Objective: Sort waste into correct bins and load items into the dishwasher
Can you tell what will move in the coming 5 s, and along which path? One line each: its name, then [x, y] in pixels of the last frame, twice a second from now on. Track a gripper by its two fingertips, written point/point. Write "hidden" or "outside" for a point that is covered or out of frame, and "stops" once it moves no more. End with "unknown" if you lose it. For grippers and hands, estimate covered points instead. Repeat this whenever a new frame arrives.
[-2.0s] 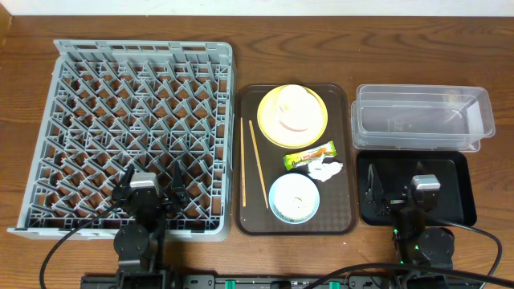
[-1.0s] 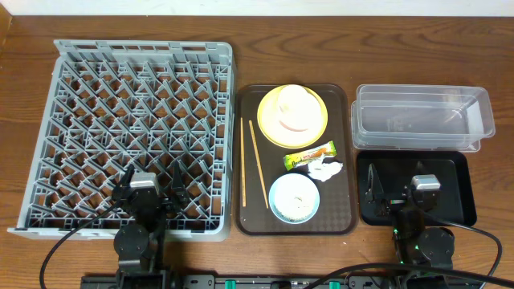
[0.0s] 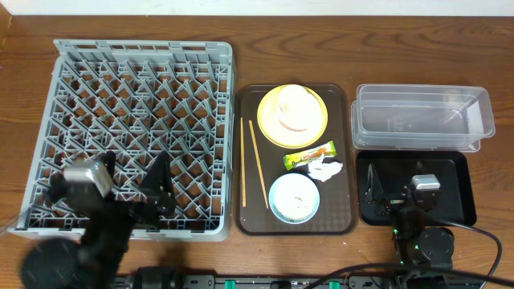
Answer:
left gripper: [109, 153]/[165, 153] [168, 130]/[190, 142] [211, 120]/[220, 150] [247, 147]/[267, 166] [256, 161]/[287, 167] [248, 155]/[283, 160] [243, 151]/[277, 156] [241, 146]/[274, 152] [249, 144]/[281, 151] [259, 139]/[291, 145] [261, 137]/[294, 143]

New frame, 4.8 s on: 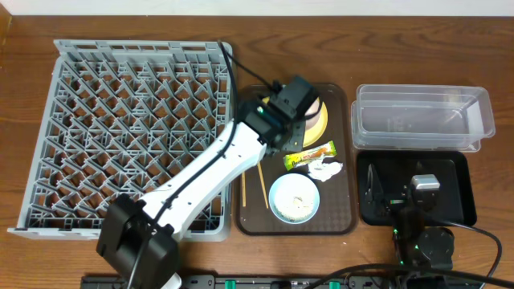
wooden chopstick: [259, 164] [259, 164] [259, 164] [259, 164] [259, 164] [258, 164] [256, 165] [255, 165] [258, 151] [220, 144] [210, 144]
left gripper: [263, 133]/[297, 140] [257, 142]/[289, 147] [250, 150]/[280, 155] [245, 157]/[273, 161] [245, 156]/[272, 160] [246, 157]/[269, 160] [249, 157]/[261, 159] [251, 158]/[257, 159] [255, 143]/[261, 144] [217, 136]/[224, 137] [208, 136]/[214, 137]

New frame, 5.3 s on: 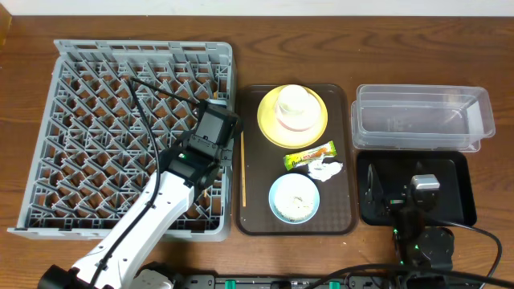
wooden chopstick: [210, 145] [221, 167] stops
left gripper: [208, 137]/[214, 138] [198, 140]/[229, 145] [220, 154]/[252, 159] [241, 166]/[271, 171] [243, 167]/[270, 171] [246, 165]/[266, 168] [248, 163]/[262, 166] [244, 163]/[267, 167] [244, 166]/[269, 171] [248, 172]/[271, 178] [252, 179]/[273, 184]

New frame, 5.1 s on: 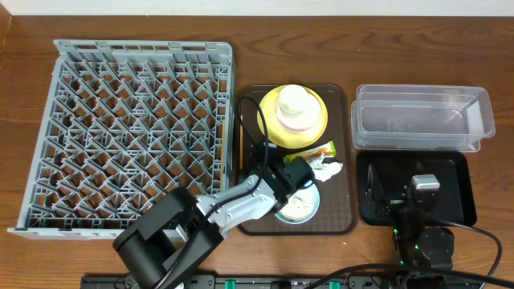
wooden chopstick: [242, 161] [242, 161] [242, 161] [242, 161] [242, 161] [242, 161] [242, 161] [247, 160] [253, 158] [244, 145] [225, 129]
left gripper: [253, 180]/[273, 185] [252, 180]/[270, 185] [248, 181]/[271, 187] [244, 182]/[271, 188] [241, 181]/[270, 187] [240, 181]/[268, 187] [240, 181]/[265, 187] [245, 182]/[261, 186] [252, 184]/[258, 185] [241, 176]/[247, 177] [222, 164]/[228, 165]

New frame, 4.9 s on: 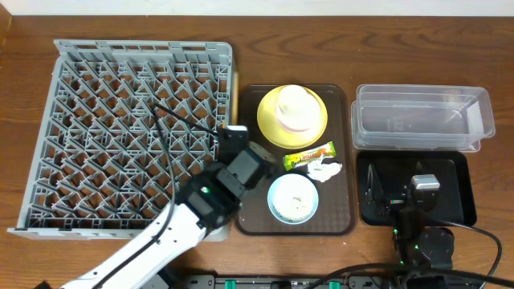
wooden chopstick: [234, 132] [209, 125] [210, 130] [212, 147] stops
left gripper: [230, 167]/[236, 168] [206, 159]/[212, 160] [206, 161]/[212, 161] [197, 160]/[228, 165] [196, 159]/[229, 165] [186, 153]/[220, 150] [184, 150]/[217, 142] stops
right gripper: [371, 165]/[419, 162] [371, 165]/[419, 162] [371, 165]/[419, 162] [371, 165]/[419, 162] [371, 165]/[419, 162] [367, 167]/[414, 161] [365, 168]/[396, 155] [368, 167]/[371, 146] [343, 173]/[350, 145] [325, 176]/[340, 150] [319, 174]/[333, 159]

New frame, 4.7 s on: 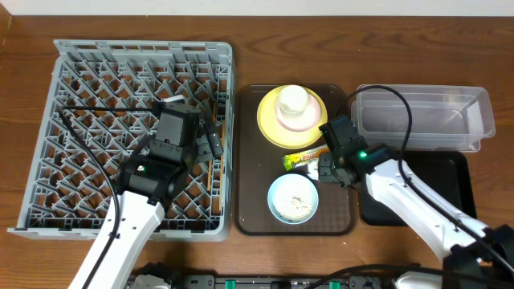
crumpled white napkin: [324, 169] [324, 169] [329, 172] [406, 191] [407, 201] hidden hidden [410, 195] stops
right gripper: [320, 175]/[339, 153] [318, 173]/[329, 164] [324, 169]/[333, 162] [398, 183]/[407, 178] [394, 178]/[426, 178] [354, 176]/[384, 164] [321, 175]/[350, 152] [313, 173]/[340, 151] [306, 172]/[329, 151] [304, 170]/[323, 152] [304, 166]/[316, 154]

